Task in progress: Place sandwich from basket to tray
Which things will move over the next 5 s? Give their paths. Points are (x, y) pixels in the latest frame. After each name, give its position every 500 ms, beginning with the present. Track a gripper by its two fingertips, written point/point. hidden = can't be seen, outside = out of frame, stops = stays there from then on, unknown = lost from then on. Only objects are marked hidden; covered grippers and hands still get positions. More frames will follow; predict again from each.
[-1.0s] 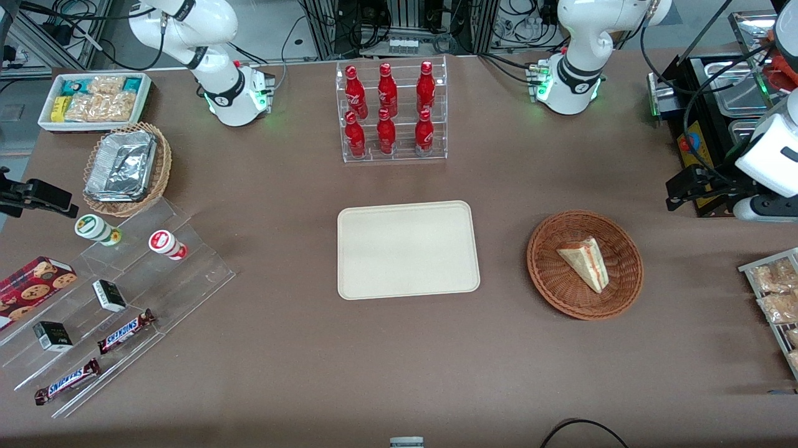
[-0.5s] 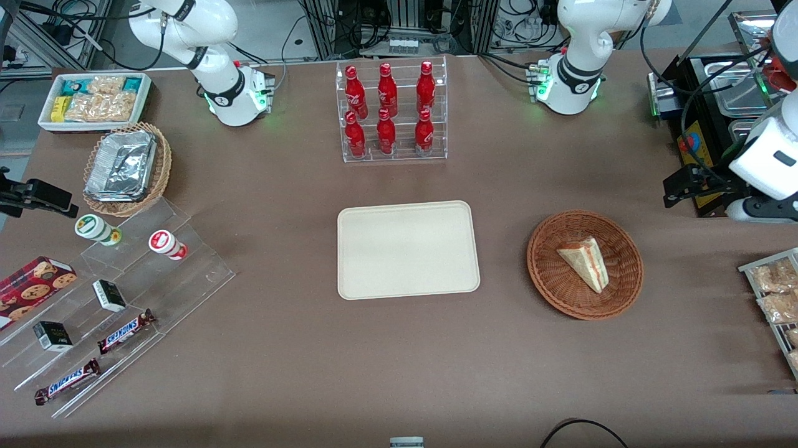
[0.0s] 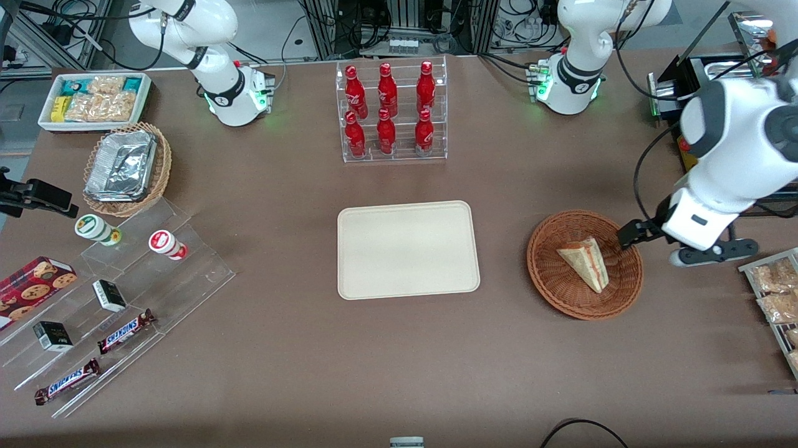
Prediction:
triangular sandwich: (586, 264) (586, 264) (586, 264) (587, 264) (582, 266) (507, 260) (432, 255) (412, 249) stops
gripper: (622, 247)/(663, 240) (590, 257)/(620, 241) (576, 260)/(602, 243) (575, 262)/(590, 252) (587, 254)/(596, 250) (501, 243)/(508, 241) (421, 231)/(428, 231) (408, 233)/(414, 233) (399, 234)/(413, 233) (392, 228)/(429, 224) (468, 223)/(513, 215)

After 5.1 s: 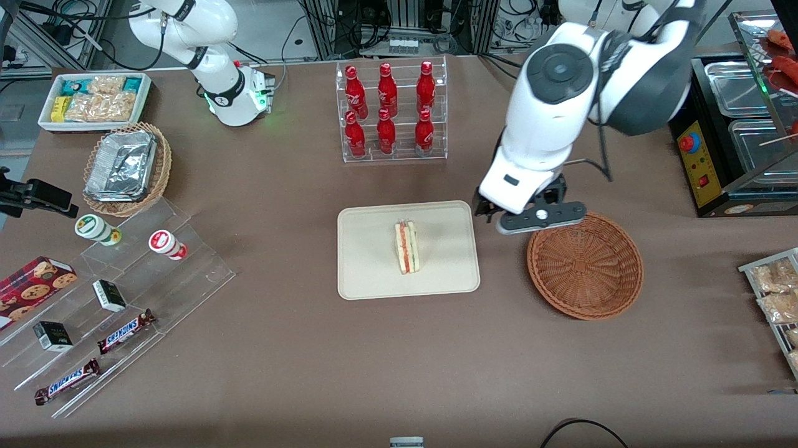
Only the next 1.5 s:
gripper: (489, 219)/(536, 211) (579, 197)/(632, 193) (668, 169)/(724, 171) (660, 174)/(715, 178)

